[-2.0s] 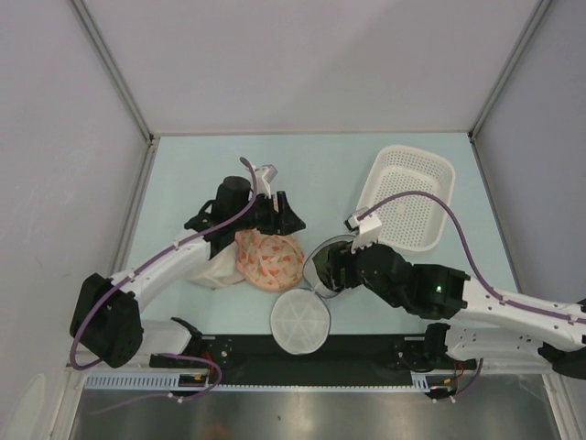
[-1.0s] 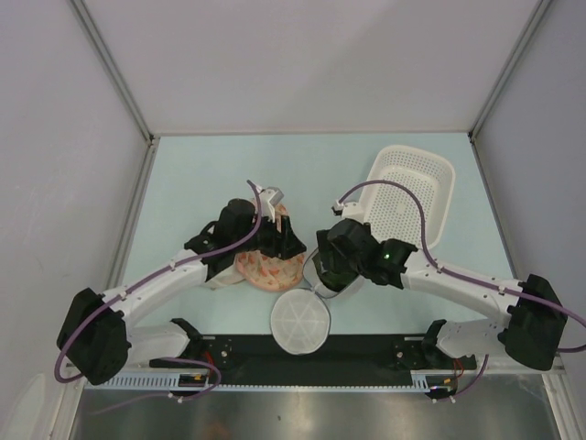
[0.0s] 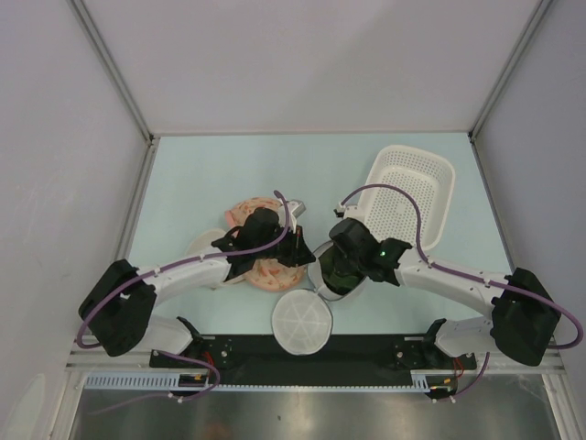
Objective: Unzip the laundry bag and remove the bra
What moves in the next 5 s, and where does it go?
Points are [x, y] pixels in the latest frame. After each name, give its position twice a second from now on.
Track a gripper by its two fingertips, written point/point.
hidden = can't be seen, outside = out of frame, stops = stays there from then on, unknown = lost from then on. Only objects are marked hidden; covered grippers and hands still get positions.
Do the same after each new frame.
green bra: [340, 270] [339, 274] [333, 275] [331, 262] [347, 215] [392, 167] [405, 182] [393, 209] [398, 223] stops
robot's right gripper: [335, 260]/[337, 260] [333, 260]/[333, 260] [327, 275]/[327, 275] [334, 255]/[334, 255] [360, 197]/[360, 197] [402, 152]/[402, 152] [413, 176]/[413, 176] [402, 197]/[402, 197] [396, 196]/[425, 207] [377, 188]/[408, 193] [310, 231]/[330, 219]

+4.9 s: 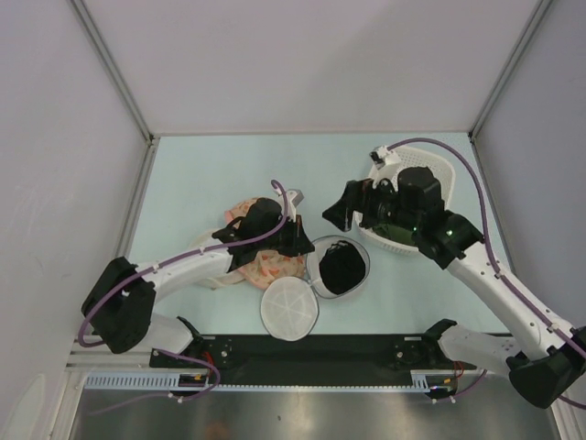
black bra: [342, 268] [342, 268] [342, 268] [342, 268] [344, 268] [344, 267] [343, 268] [342, 267] [351, 247] [364, 213] [401, 177]
robot's right gripper: [325, 213]/[349, 205] [303, 268]/[322, 258] [319, 279]/[344, 271] [329, 285]/[350, 278] [339, 286]/[343, 284] [340, 280]/[340, 280] [341, 257]/[341, 257] [345, 245]/[345, 245] [361, 212]/[361, 212] [379, 180]/[379, 180] [418, 139]/[418, 139]

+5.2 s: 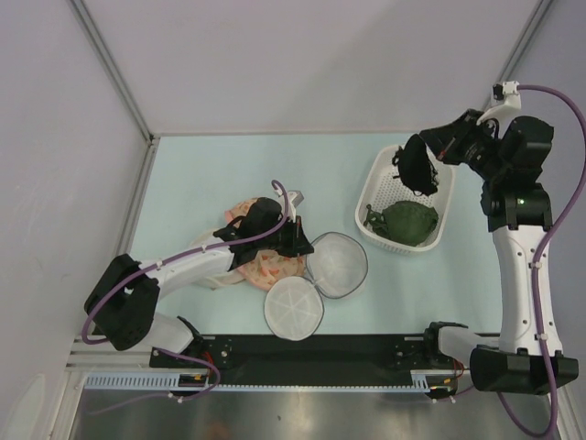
black bra: [416, 166] [393, 173] [399, 195] [405, 203] [402, 208] stops
robot's left gripper: [313, 249]/[313, 249] [312, 249]/[312, 249] [312, 249]/[312, 249] [312, 249]/[312, 249] [312, 249]/[312, 249] [312, 249]/[312, 249] [297, 245]/[317, 248] [251, 231]/[275, 228] [237, 234]/[262, 230] [234, 232]/[259, 228] [231, 230]/[256, 226]
robot's right gripper: [423, 132]/[423, 132] [416, 139]/[416, 139] [427, 188]/[427, 188] [445, 203]/[445, 203] [436, 190]/[455, 208] [387, 190]/[411, 196] [328, 219]/[353, 211] [279, 293]/[292, 276] [266, 342]/[275, 330] [271, 336]/[279, 328] [273, 332]/[273, 332]

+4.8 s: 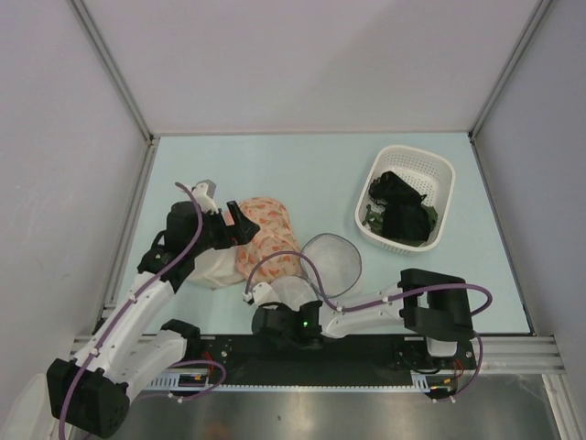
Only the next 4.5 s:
white mesh laundry bag: [313, 286] [317, 274] [326, 269] [333, 266] [339, 269] [349, 273] stops
robot's left gripper: [232, 231]/[257, 226] [232, 230]/[256, 226] [251, 235]/[274, 238] [299, 256]/[320, 266] [332, 259]/[352, 269] [357, 265]/[376, 275] [358, 284]/[378, 294] [340, 240]/[363, 252] [236, 202]/[264, 198] [191, 207]/[223, 202]
robot's right gripper: [273, 333]/[277, 329] [265, 316]/[265, 316] [310, 263]/[310, 263] [336, 248]/[336, 248] [353, 255]/[365, 259] [369, 252]/[385, 258] [379, 247]/[396, 255] [386, 233]/[406, 240] [420, 212]/[441, 224] [432, 213]/[452, 225]

